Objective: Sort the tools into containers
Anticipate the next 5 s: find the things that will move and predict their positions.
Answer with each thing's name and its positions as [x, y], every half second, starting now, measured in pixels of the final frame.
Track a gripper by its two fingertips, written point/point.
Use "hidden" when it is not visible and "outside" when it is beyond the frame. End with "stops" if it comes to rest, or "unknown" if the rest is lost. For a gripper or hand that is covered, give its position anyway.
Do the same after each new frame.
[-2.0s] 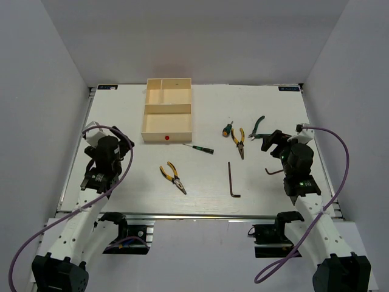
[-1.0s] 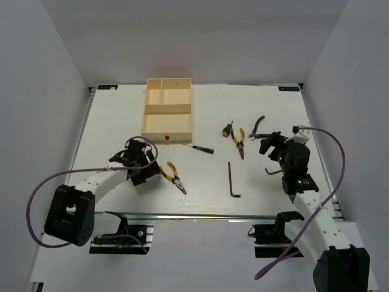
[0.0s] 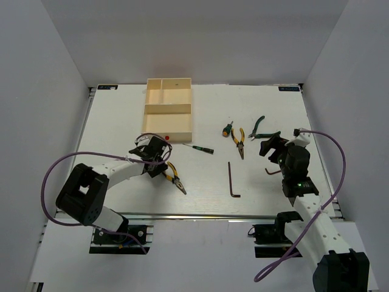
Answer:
yellow-handled combination pliers: [173, 177] [178, 176] [174, 161] [171, 132] [167, 115] [166, 117] [161, 127] stops
robot's left gripper: [159, 173]/[164, 171] [167, 170]/[169, 169] [162, 156]/[163, 155] [161, 123]/[163, 122] [151, 111]/[153, 110] [155, 118]/[156, 116] [150, 127]/[160, 117] [138, 110]/[154, 101] [123, 157]/[142, 150] [119, 154]/[139, 147] [119, 154]/[139, 147]
robot's right gripper: [263, 142]/[280, 147] [264, 141]/[281, 146] [264, 141]/[281, 147] [264, 141]/[280, 147] [262, 143]/[278, 149] [261, 145]/[277, 150] [261, 146]/[277, 152] [266, 134]/[278, 139] [267, 128]/[276, 135] [265, 134]/[272, 140] [264, 134]/[271, 141]

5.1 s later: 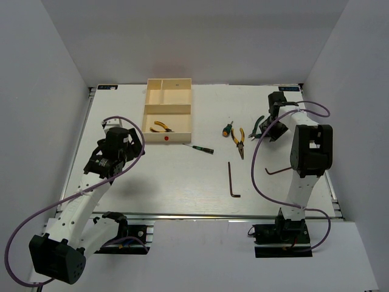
green-handled cutters: [261, 130] [261, 130] [260, 130] [258, 130] [252, 129] [232, 129] [217, 130] [214, 130] [213, 132] [209, 132] [191, 125]
robot's left gripper: [119, 154]/[139, 147] [119, 154]/[139, 147] [120, 154]/[139, 147] [131, 153]/[150, 149] [147, 140]/[163, 136] [167, 137]/[181, 134] [185, 134]/[199, 132] [193, 134]/[208, 132] [199, 131]/[205, 130] [199, 132]/[203, 131] [180, 124]/[183, 123]
robot's right gripper: [265, 134]/[271, 140] [266, 129]/[273, 136] [267, 134]/[270, 138] [269, 137]/[270, 138] [262, 127]/[263, 128] [241, 125]/[242, 126] [226, 127]/[227, 127] [221, 126]/[223, 127] [220, 129]/[222, 130] [218, 131]/[225, 132] [225, 130]/[240, 132]

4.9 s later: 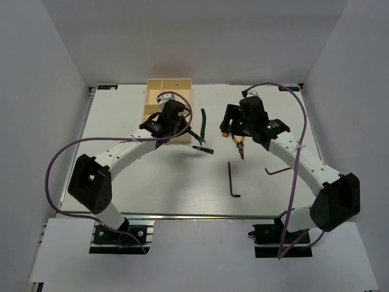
green-handled cutters: [196, 128] [176, 113] [171, 112] [169, 119] [166, 125] [166, 125] [166, 125] [166, 125] [166, 125] [166, 125] hidden
yellow-handled needle-nose pliers: [239, 142] [239, 142] [239, 142] [239, 142] [239, 142] [239, 142] [239, 142] [241, 141] [249, 145] [243, 136] [231, 135]
robot's left gripper: [185, 127]/[188, 125] [161, 113]/[164, 111] [159, 114]/[161, 112] [159, 123]/[165, 115] [152, 119]/[167, 108] [136, 135]/[155, 130] [135, 143]/[155, 140] [135, 144]/[155, 141] [144, 143]/[162, 140] [165, 137]/[179, 133] [191, 133]/[204, 130]
robot's right gripper: [221, 126]/[236, 129] [232, 141]/[248, 144] [233, 145]/[250, 148] [235, 148]/[251, 150] [238, 149]/[253, 151] [236, 152]/[249, 153] [236, 149]/[246, 150] [240, 148]/[243, 148] [248, 153]/[251, 153] [243, 142]/[246, 143] [232, 142]/[236, 142]

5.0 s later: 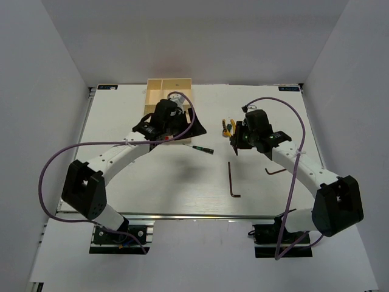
yellow-handled needle-nose pliers: [231, 135] [225, 134] [221, 135] [220, 137] [199, 132] [171, 120] [164, 113] [163, 112] [163, 122] stops
robot's left gripper: [192, 134]/[205, 131] [206, 132]/[220, 129] [212, 132]/[221, 130] [217, 131]/[220, 130] [193, 122]/[196, 121] [162, 114]/[164, 112] [152, 109]/[154, 107] [152, 112]/[153, 110] [156, 119]/[158, 112] [154, 111]/[165, 99] [156, 126]/[173, 121]
robot's right gripper: [232, 142]/[235, 142] [226, 142]/[229, 141] [221, 142]/[225, 142] [220, 145]/[224, 145] [225, 140]/[234, 138] [227, 144]/[236, 143] [228, 147]/[237, 146] [229, 150]/[238, 149] [229, 151]/[239, 150] [231, 156]/[238, 155] [233, 173]/[239, 173]

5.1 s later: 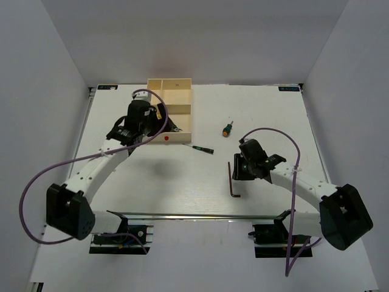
large brown hex key: [232, 181] [232, 181] [232, 181] [231, 181] [223, 177] [217, 169] [203, 154] [195, 149] [192, 148] [188, 142] [173, 118]
robot's left gripper: [153, 127]/[171, 123] [135, 146]/[155, 143] [134, 148]/[153, 145] [134, 148]/[153, 145] [138, 148]/[158, 146] [162, 145]/[178, 144] [175, 142]/[187, 140] [184, 145]/[194, 142] [193, 140]/[195, 140] [189, 137]/[190, 137] [172, 108]/[172, 108]
robot's right gripper: [233, 177]/[238, 177] [230, 186]/[236, 186] [228, 188]/[234, 188] [228, 188]/[232, 188] [222, 185]/[222, 185] [214, 172]/[214, 172] [204, 163]/[204, 163] [197, 158]/[197, 158] [194, 158]/[194, 158] [194, 154]/[202, 151] [212, 164]/[223, 162]

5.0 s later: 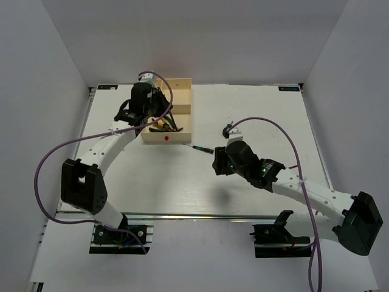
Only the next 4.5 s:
large brown hex key: [173, 117] [159, 95] [150, 87] [147, 86] [148, 87] [152, 91] [152, 94] stops
robot's left gripper: [170, 106]/[171, 106] [154, 84]/[155, 84] [145, 74]/[146, 74] [148, 80]/[148, 80] [149, 81]/[150, 81] [154, 88]/[154, 88] [148, 86]/[160, 89] [149, 78]/[164, 81] [162, 115]/[180, 120] [144, 151]/[162, 154]
robot's right gripper: [213, 165]/[224, 162] [217, 168]/[228, 165] [220, 170]/[231, 167] [220, 172]/[231, 169] [219, 175]/[230, 171] [218, 174]/[229, 171] [219, 172]/[231, 169] [238, 166]/[251, 168] [254, 162]/[266, 168] [263, 157]/[274, 163]

